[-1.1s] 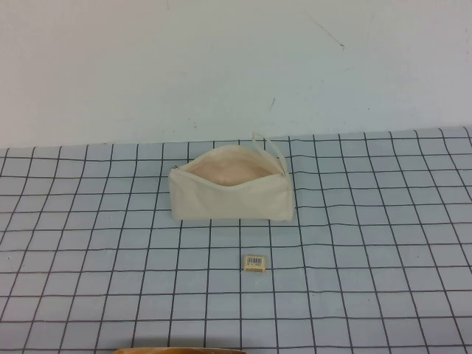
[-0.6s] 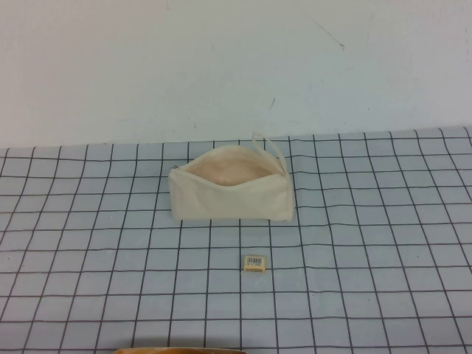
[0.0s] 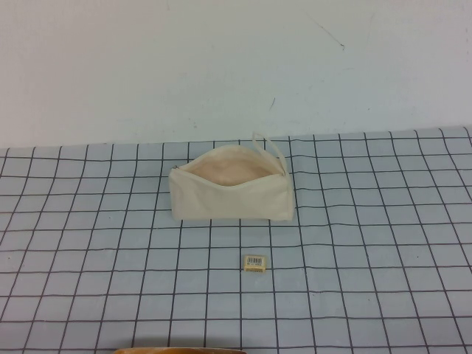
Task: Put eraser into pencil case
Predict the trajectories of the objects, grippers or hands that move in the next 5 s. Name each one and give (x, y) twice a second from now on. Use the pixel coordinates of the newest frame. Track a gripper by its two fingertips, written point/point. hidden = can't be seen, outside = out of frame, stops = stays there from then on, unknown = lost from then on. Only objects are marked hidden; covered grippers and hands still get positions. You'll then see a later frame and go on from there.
robot's right gripper: outside outside outside outside (348, 242)/(348, 242) (276, 265)/(275, 228) (265, 274)/(266, 245) (257, 275)/(259, 252) (252, 263)/(254, 251) (226, 172)/(232, 159) (242, 142)/(246, 136)

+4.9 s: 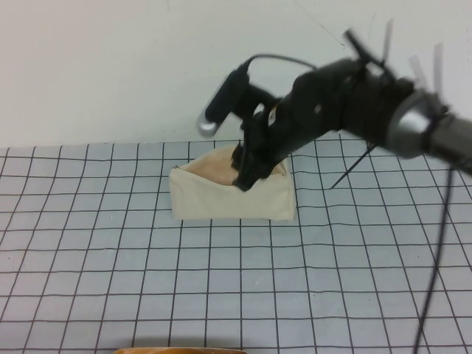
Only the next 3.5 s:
robot's right gripper: (238, 164)/(249, 147) (327, 71)/(328, 71) outside outside outside outside stops

